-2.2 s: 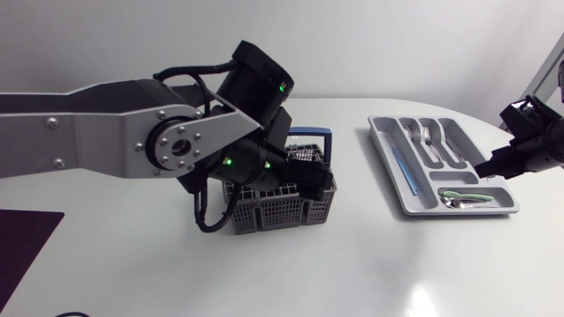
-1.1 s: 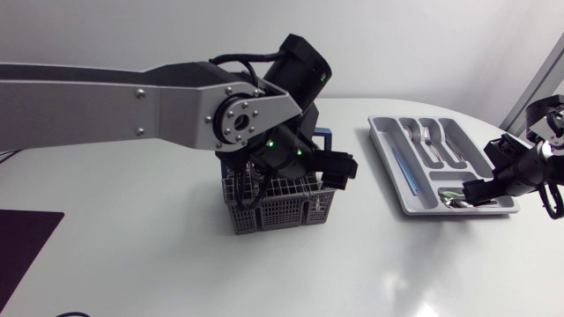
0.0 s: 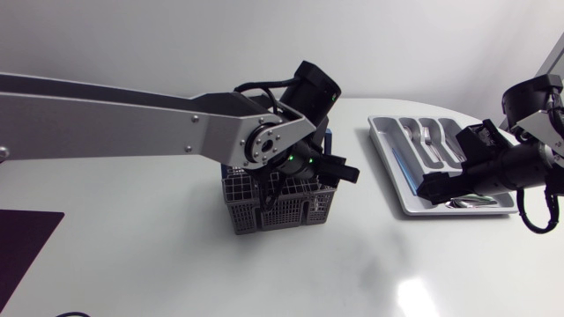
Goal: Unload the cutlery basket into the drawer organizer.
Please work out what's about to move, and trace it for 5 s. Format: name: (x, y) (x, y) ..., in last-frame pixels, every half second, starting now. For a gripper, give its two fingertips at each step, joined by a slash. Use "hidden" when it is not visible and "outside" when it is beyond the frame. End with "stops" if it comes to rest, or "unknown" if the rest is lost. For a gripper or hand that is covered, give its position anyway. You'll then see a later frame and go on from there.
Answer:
shiny teaspoon: (317, 195) (317, 195) (317, 195) (316, 195) (314, 178) (313, 161) (319, 169) (324, 173) (324, 167) hidden hidden
robot's left gripper: (312, 173)/(333, 179) (315, 175)/(327, 178) (316, 181)/(322, 183) (319, 184)/(320, 184) (321, 164)/(322, 164) (319, 142)/(320, 142) (323, 147)/(324, 147) (321, 154)/(323, 154) (323, 158)/(325, 158) (326, 165)/(328, 165) (318, 165)/(338, 159)
robot's right gripper: (413, 196)/(450, 189) (405, 203)/(442, 196) (405, 204)/(441, 197) (405, 209)/(441, 202) (403, 210)/(439, 203) (401, 207)/(437, 199) (382, 185)/(418, 168) (339, 184)/(376, 162) (320, 185)/(348, 167) (316, 179)/(329, 171) (321, 177)/(322, 176)

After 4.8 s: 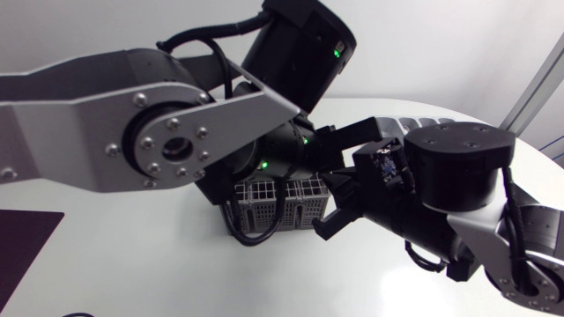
shiny teaspoon: hidden (329, 180) (387, 179) (440, 181) (469, 190) (473, 201) stops
robot's left gripper: (325, 167)/(331, 165) (304, 144)/(333, 132) (250, 132)/(290, 120) (226, 160)/(268, 161) (215, 181)/(256, 188) (208, 199)/(248, 209) (205, 213)/(244, 229) (200, 221)/(237, 242) (202, 217)/(238, 237) (200, 211)/(236, 229) (203, 207)/(239, 223)
robot's right gripper: (321, 177)/(323, 176) (324, 188)/(324, 188) (373, 195)/(373, 195) (425, 182)/(425, 182) (460, 191)/(460, 191) (468, 202)/(468, 199) (468, 194)/(470, 163) (394, 183)/(403, 147) (305, 180)/(326, 149) (264, 189)/(291, 164) (241, 186)/(270, 158)

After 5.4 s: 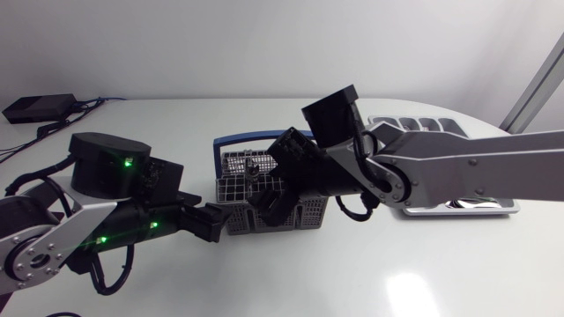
robot's right gripper: (247, 204)/(271, 175) (248, 190)/(272, 165) (247, 190)/(268, 168) (246, 184)/(265, 165) (247, 178)/(258, 167) (250, 173)/(252, 171) (253, 172)/(255, 170) (243, 177)/(264, 156) (247, 176)/(261, 162) (249, 184)/(255, 177) (250, 182)/(251, 181)

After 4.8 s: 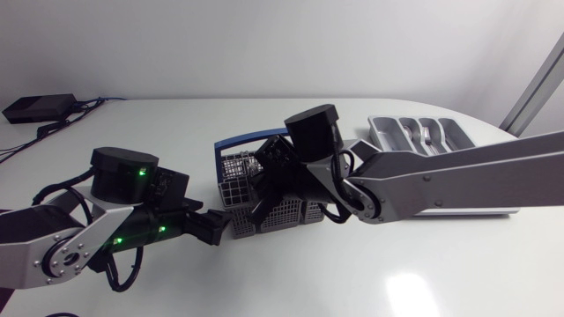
small metal spoon: (253, 180) (253, 179) (251, 176) (249, 173) (263, 168) (310, 166) (374, 175) (439, 185) (476, 193) (472, 199) (471, 202)
robot's left gripper: (202, 210)/(235, 223) (203, 210)/(235, 224) (205, 212)/(237, 225) (205, 212)/(237, 225) (205, 214)/(237, 227) (203, 200)/(238, 212) (222, 180)/(263, 191) (228, 186)/(270, 198) (231, 181)/(273, 192) (229, 178)/(273, 183) (220, 177)/(263, 178)
robot's right gripper: (250, 183)/(252, 181) (249, 171)/(249, 171) (246, 177)/(246, 177) (240, 170)/(240, 170) (241, 176)/(241, 176) (331, 145)/(331, 145) (427, 164)/(427, 164) (458, 188)/(458, 188) (464, 199)/(472, 185) (437, 201)/(452, 166) (360, 195)/(368, 151)

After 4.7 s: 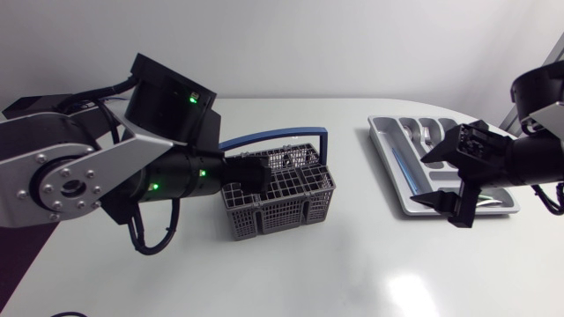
robot's left gripper: (226, 178)/(269, 181) (217, 177)/(258, 176) (199, 189)/(237, 190) (221, 184)/(257, 202) (235, 166)/(262, 203) (249, 175)/(259, 213) (260, 176)/(265, 196) (253, 178)/(258, 194) (257, 172)/(262, 189) (253, 161)/(258, 180) (252, 170)/(257, 188)
robot's right gripper: (407, 202)/(418, 162) (334, 197)/(340, 152) (282, 202)/(284, 159) (285, 205)/(287, 161) (309, 216)/(312, 170) (316, 220)/(320, 174) (321, 221)/(326, 174) stops

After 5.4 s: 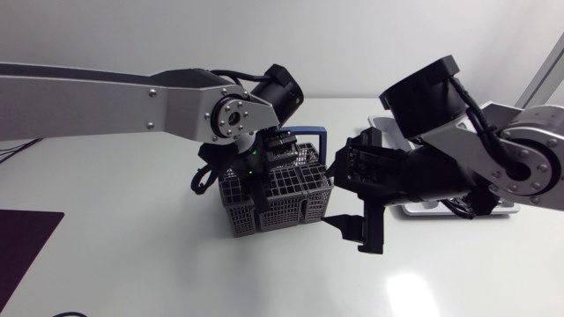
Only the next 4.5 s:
small metal spoon: hidden hidden hidden hidden hidden hidden (271, 158) (290, 166) (295, 166) (295, 166)
robot's left gripper: (253, 176)/(256, 187) (253, 177)/(255, 184) (258, 176)/(258, 177) (259, 169)/(259, 170) (254, 163)/(254, 164) (247, 145)/(248, 146) (258, 149)/(259, 150) (277, 159)/(278, 159) stops
robot's right gripper: (322, 224)/(327, 177) (325, 226)/(330, 180) (328, 225)/(333, 179) (331, 224)/(337, 176) (337, 223)/(343, 173) (338, 219)/(349, 168) (318, 210)/(339, 161) (296, 186)/(312, 156) (291, 174)/(297, 165) (287, 165)/(287, 164)

